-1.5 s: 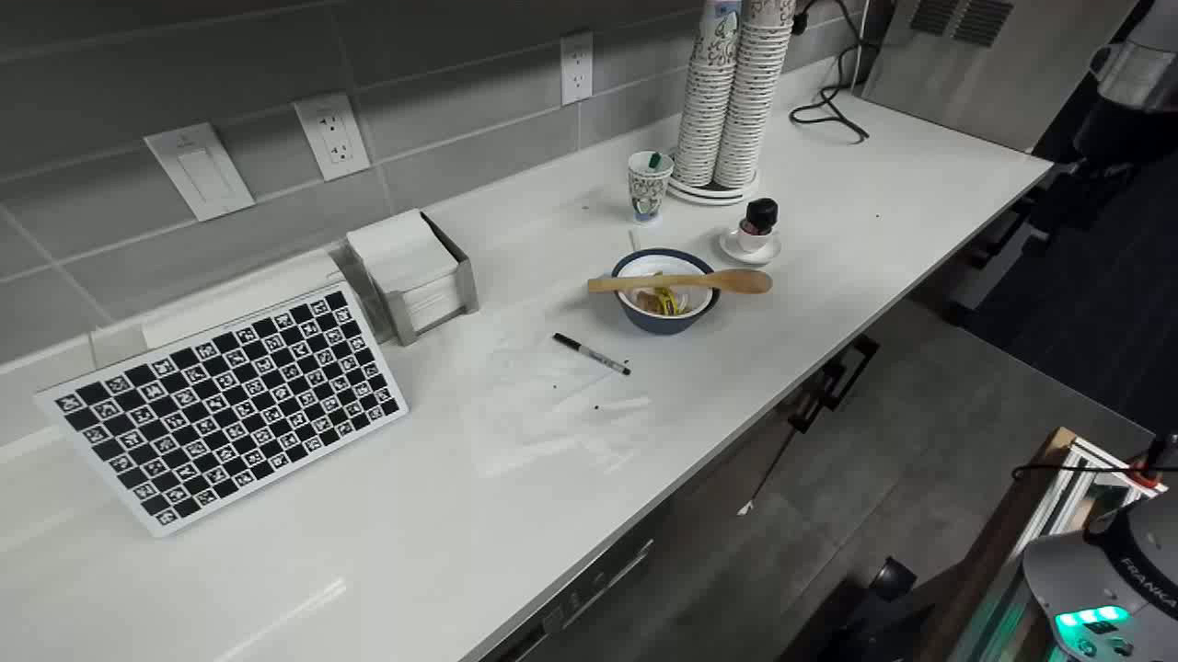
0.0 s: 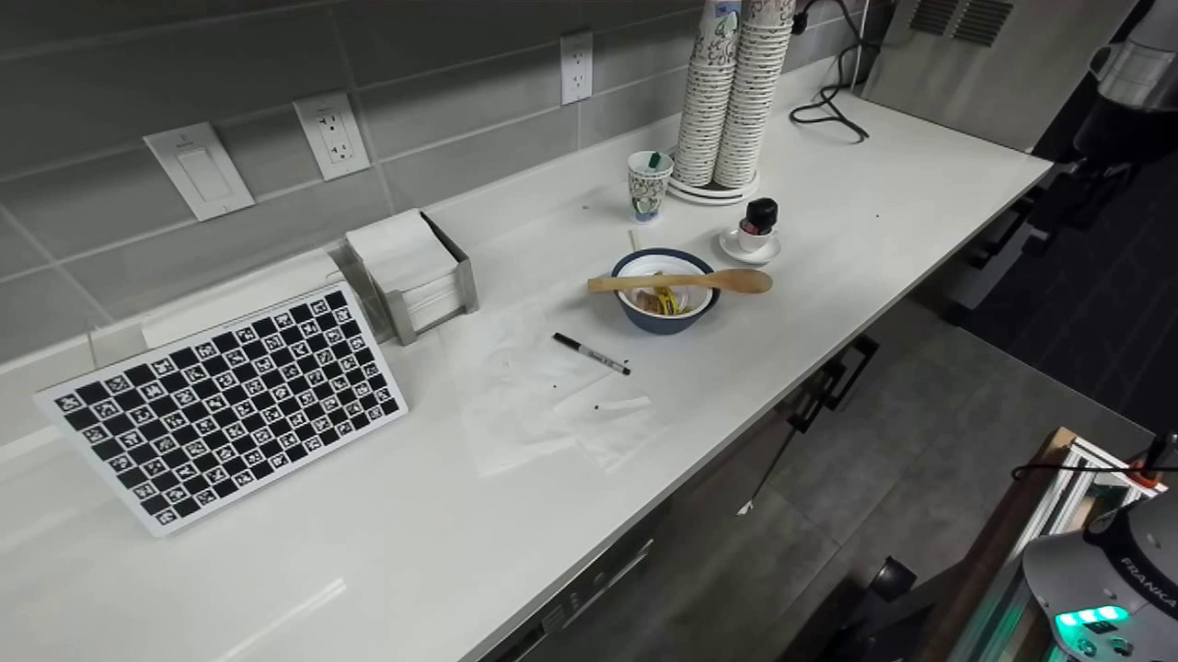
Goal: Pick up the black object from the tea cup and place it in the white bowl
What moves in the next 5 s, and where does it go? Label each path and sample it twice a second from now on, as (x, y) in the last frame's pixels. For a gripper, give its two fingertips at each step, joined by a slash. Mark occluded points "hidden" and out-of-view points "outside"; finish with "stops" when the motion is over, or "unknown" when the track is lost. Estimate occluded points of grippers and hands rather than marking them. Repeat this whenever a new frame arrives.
small black object: (762, 215) (762, 215) (762, 215) (762, 215) (762, 215) (762, 215) (762, 215) (760, 217) (769, 213) (768, 205) (747, 191)
gripper: (1076, 226)/(1033, 250) (1072, 226)/(1029, 248) (949, 189)/(905, 200) (875, 181)/(833, 195) (825, 206)/(780, 214) (795, 214)/(750, 220) (794, 210)/(750, 216) (778, 213)/(737, 220) (772, 211)/(751, 215) (774, 202)/(762, 204) (750, 168)/(739, 169)

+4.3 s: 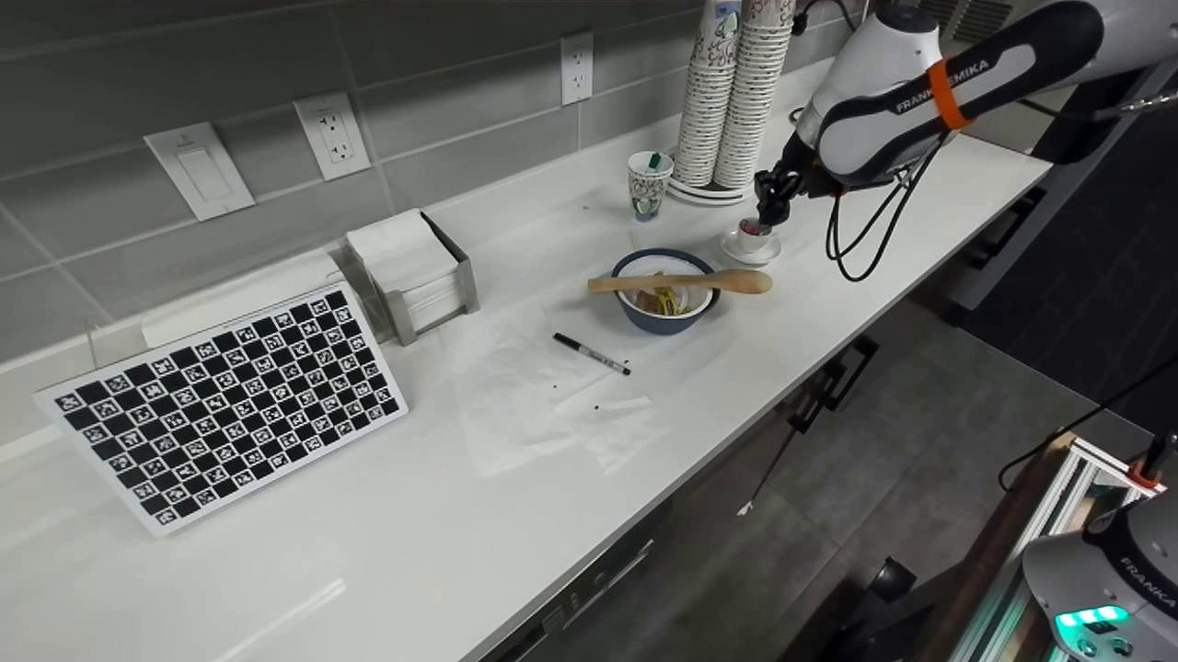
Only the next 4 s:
small black object: (775, 210) (754, 196) (733, 182) (715, 202) (696, 227) (678, 249) (668, 261) (672, 267) (679, 270)
gripper: (775, 207)/(762, 210) (764, 177)/(752, 178) (727, 177)/(717, 179) (726, 181)/(716, 183) (694, 208)/(683, 211) (675, 246)/(663, 250) (668, 251)/(653, 256) (683, 234)/(650, 245) (731, 196)/(703, 216)

